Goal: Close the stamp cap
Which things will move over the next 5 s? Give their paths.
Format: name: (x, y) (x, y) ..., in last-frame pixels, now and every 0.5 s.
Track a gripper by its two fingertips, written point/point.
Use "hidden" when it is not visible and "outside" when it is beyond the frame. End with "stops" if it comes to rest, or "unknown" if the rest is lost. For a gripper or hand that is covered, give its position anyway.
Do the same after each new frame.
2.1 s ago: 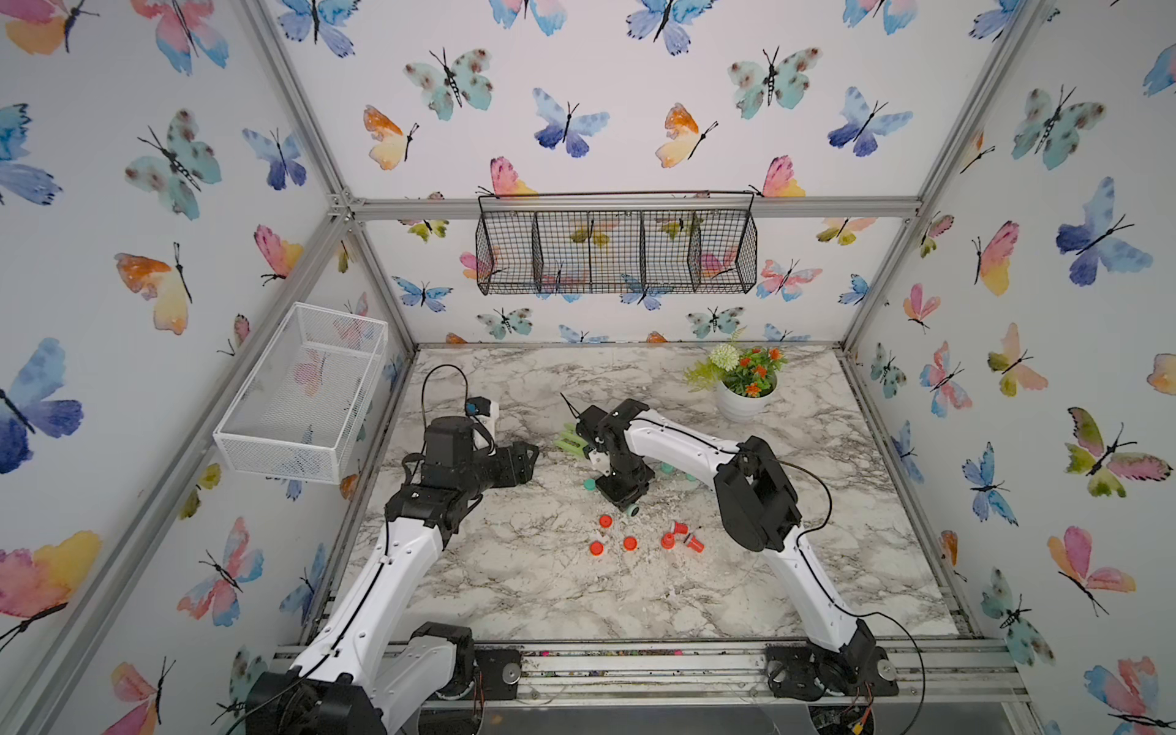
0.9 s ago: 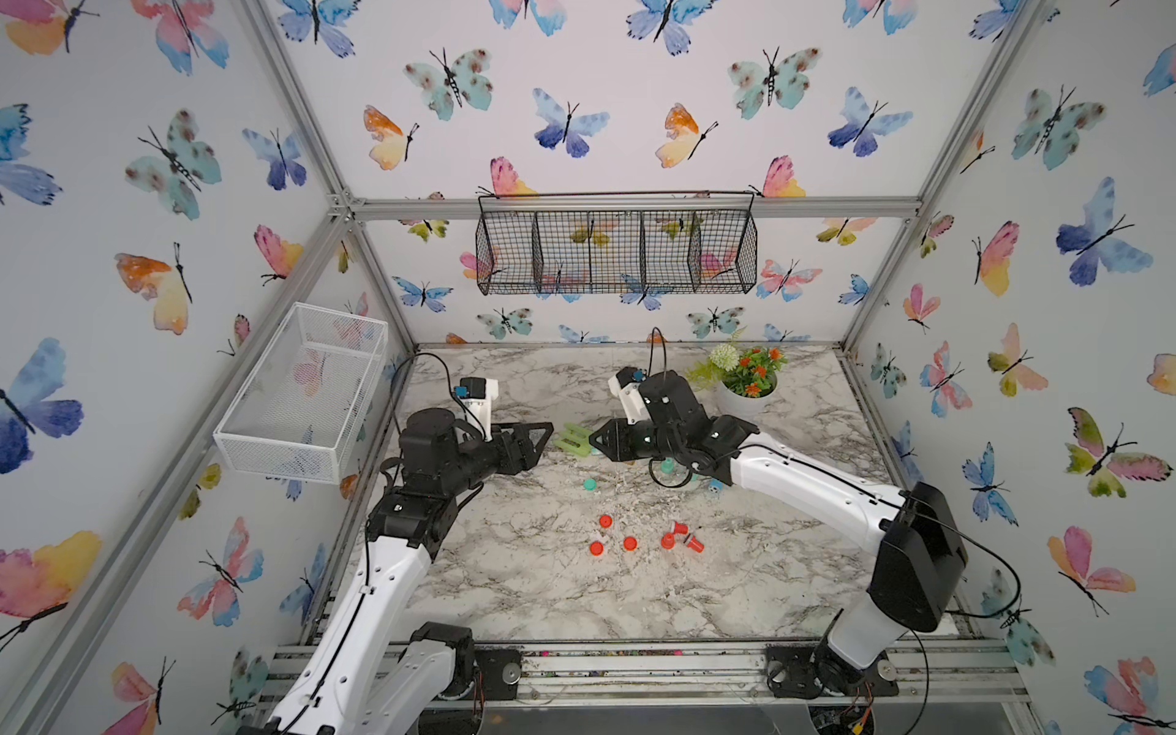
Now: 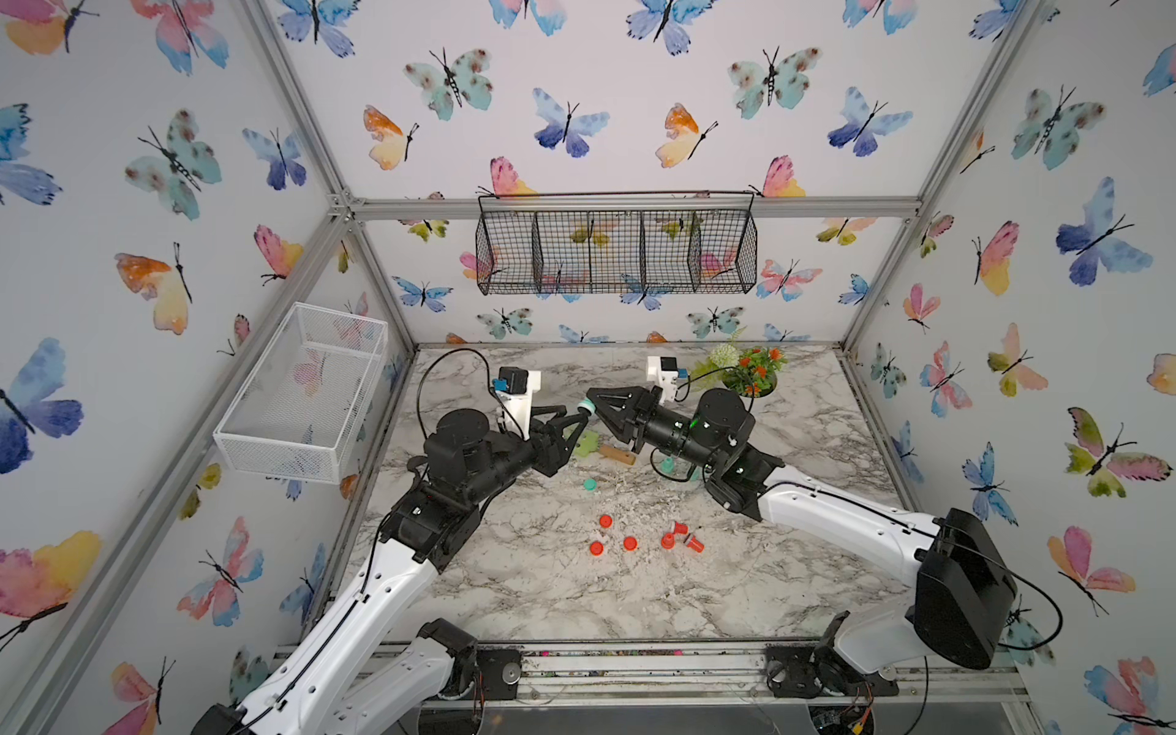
green stamp: (588, 406) (590, 406) (588, 408) (588, 408) (599, 415) (608, 456) (612, 458) (614, 460) (614, 459) hidden hidden
robot's left gripper: (567, 410)/(587, 418) (575, 408)/(594, 418) (581, 406)/(597, 415) (584, 407)/(595, 413) (595, 417)/(604, 427) (604, 450)/(610, 467) (613, 455)/(618, 472) (616, 452)/(621, 469) (603, 432)/(620, 469) (542, 402)/(569, 426) (489, 421)/(517, 427)
robot's right gripper: (594, 394)/(593, 399) (595, 395)/(594, 400) (594, 399)/(594, 404) (594, 400)/(594, 405) (615, 396)/(614, 404) (622, 416)/(621, 413) (624, 455)/(623, 454) (623, 461)/(622, 461) (620, 456)/(620, 455) (605, 431)/(610, 431) (585, 456)/(592, 454)

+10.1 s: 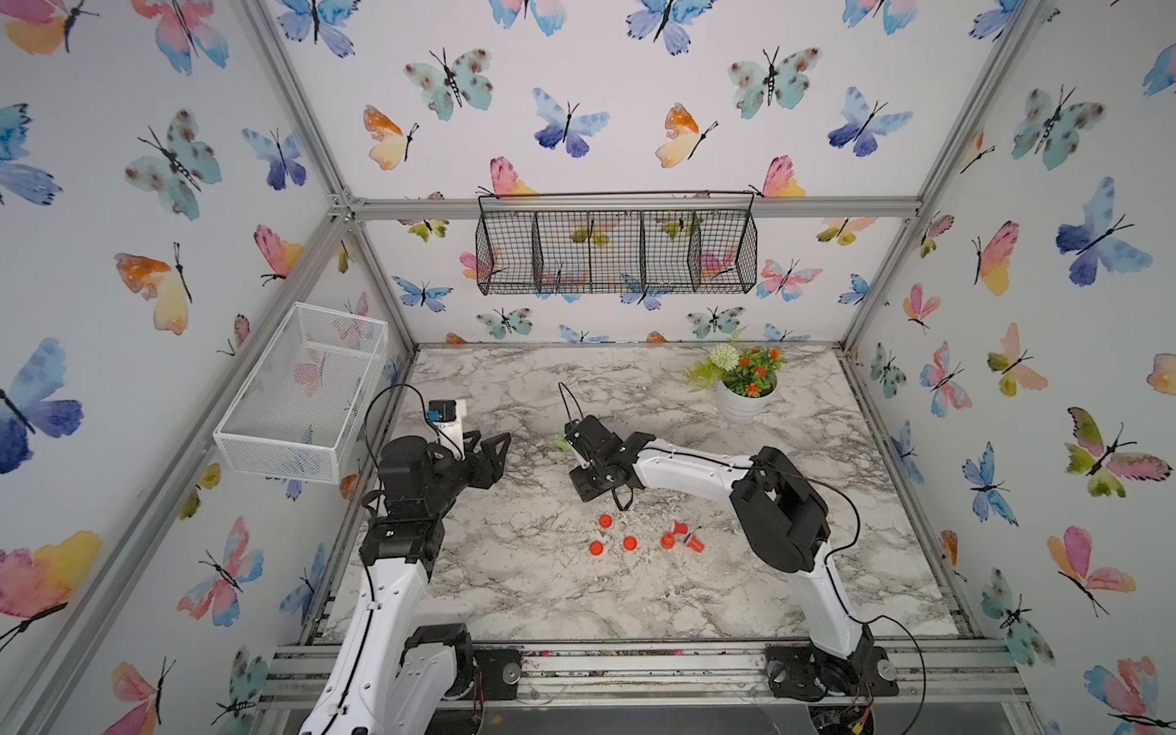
robot's right gripper: (578, 480)/(584, 476) (579, 483)/(585, 480) (579, 489)/(585, 486) (568, 483)/(574, 480) (576, 486)/(582, 482) (623, 484)/(630, 482) (641, 465)/(647, 463) (633, 460)/(648, 455) (630, 443)/(645, 439) (655, 500)/(667, 493) (655, 530)/(669, 526)

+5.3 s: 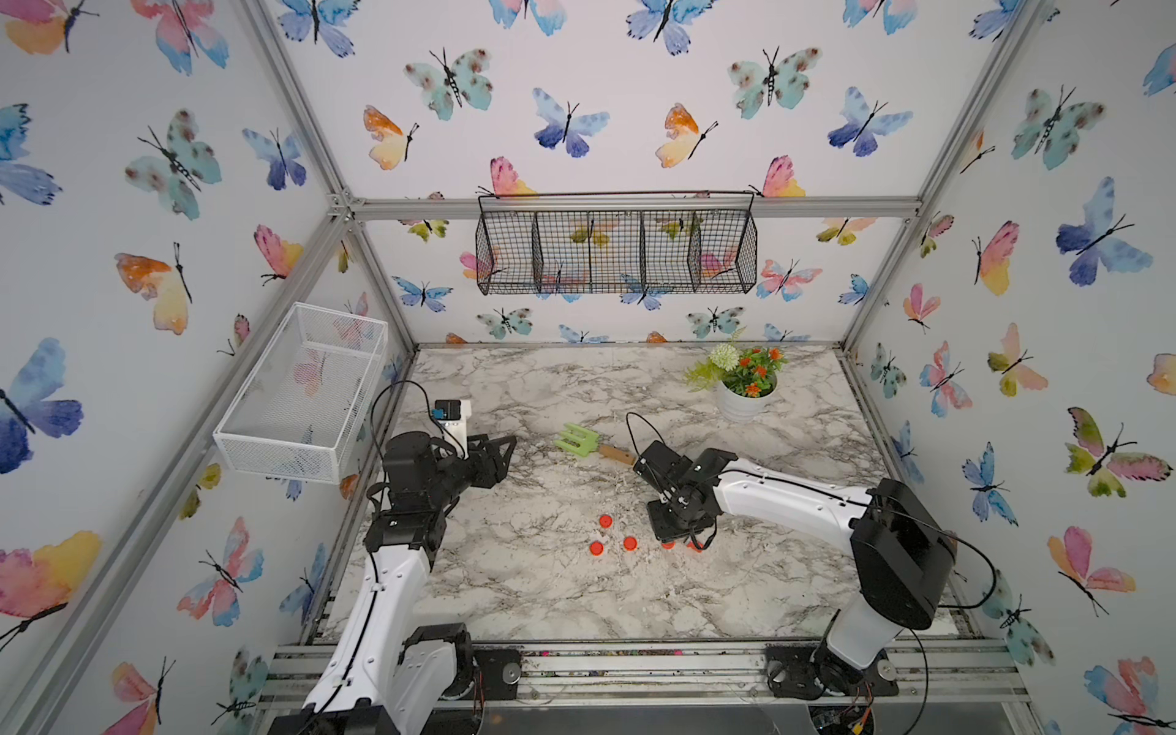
robot's right gripper: (659, 530)/(674, 526) (661, 539)/(671, 536) (649, 531)/(657, 529) (620, 533)/(627, 530) (622, 537)/(629, 534) (624, 539)/(631, 536) (625, 540)/(632, 538) (625, 542)/(632, 539) (627, 546)/(634, 543) (623, 522)/(630, 519) (655, 488)/(664, 486)

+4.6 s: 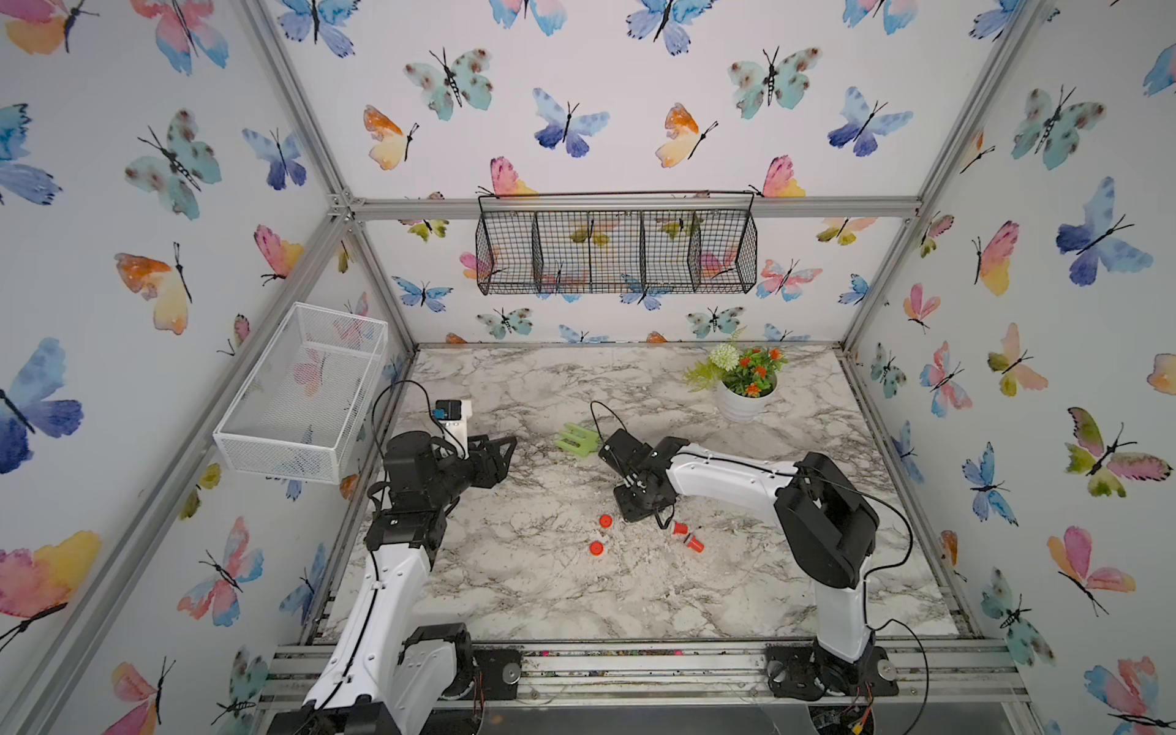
robot's left gripper: (488, 438)/(515, 439) (488, 438)/(515, 439) (489, 438)/(515, 440) (497, 437)/(521, 440) (500, 437)/(524, 440) (500, 438)/(524, 440) (501, 438)/(524, 440) (501, 439)/(524, 441) (501, 439)/(525, 441) (502, 437)/(524, 435) (543, 434)/(564, 430)
robot's right gripper: (632, 507)/(639, 504) (656, 487)/(666, 484) (644, 480)/(663, 475) (670, 491)/(688, 486) (689, 547)/(706, 544) (686, 544)/(698, 541) (684, 547)/(698, 543) (685, 550)/(697, 547) (687, 551)/(696, 549) (691, 544)/(699, 542) (664, 501)/(670, 497)

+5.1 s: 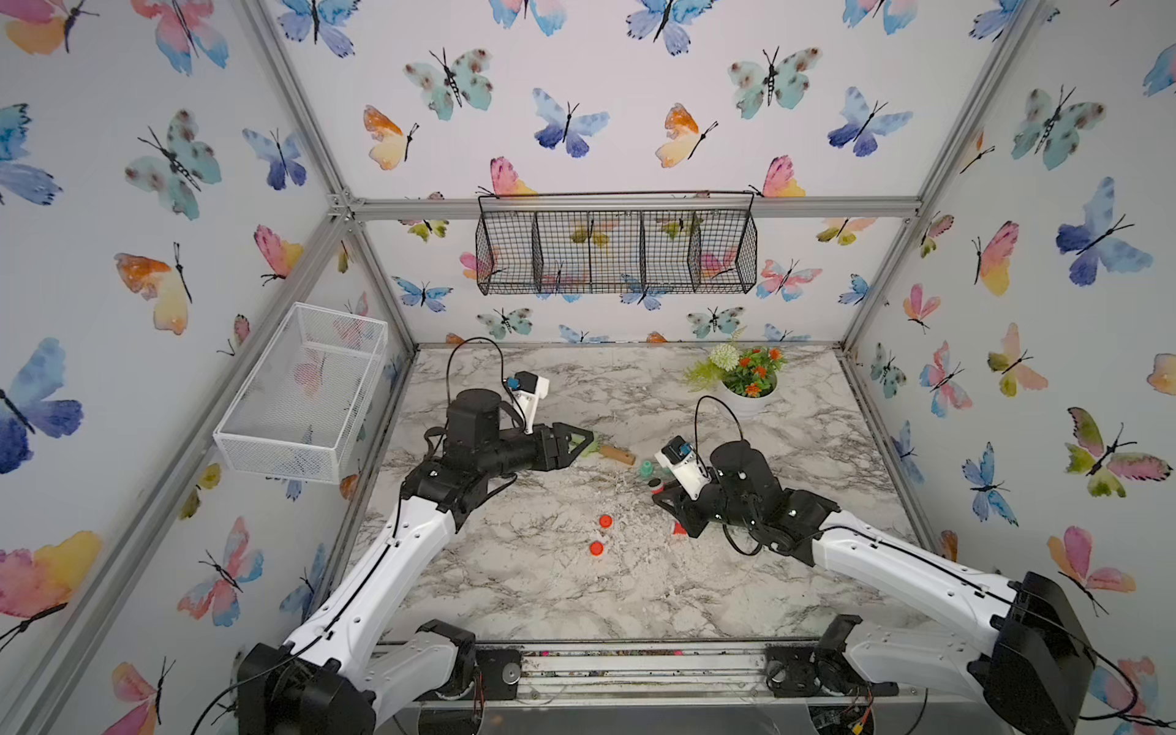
red stamp: hidden hidden hidden hidden hidden hidden (658, 443) (669, 439) (678, 435) stops
robot's left gripper: (570, 435)/(591, 435) (620, 470)/(642, 472) (628, 472)/(648, 473) (638, 473)/(656, 476) (635, 477)/(651, 480) (637, 475)/(649, 477) (642, 455)/(654, 458) (665, 425)/(669, 428) (670, 422)/(670, 426) stops
robot's right gripper: (655, 497)/(660, 491) (643, 488)/(646, 480) (640, 492)/(643, 483) (638, 490)/(641, 482) (639, 489)/(642, 481) (638, 486)/(641, 478) (654, 472)/(664, 449) (699, 457)/(714, 426) (691, 455)/(702, 424) (687, 449)/(696, 422) (683, 444)/(689, 422)

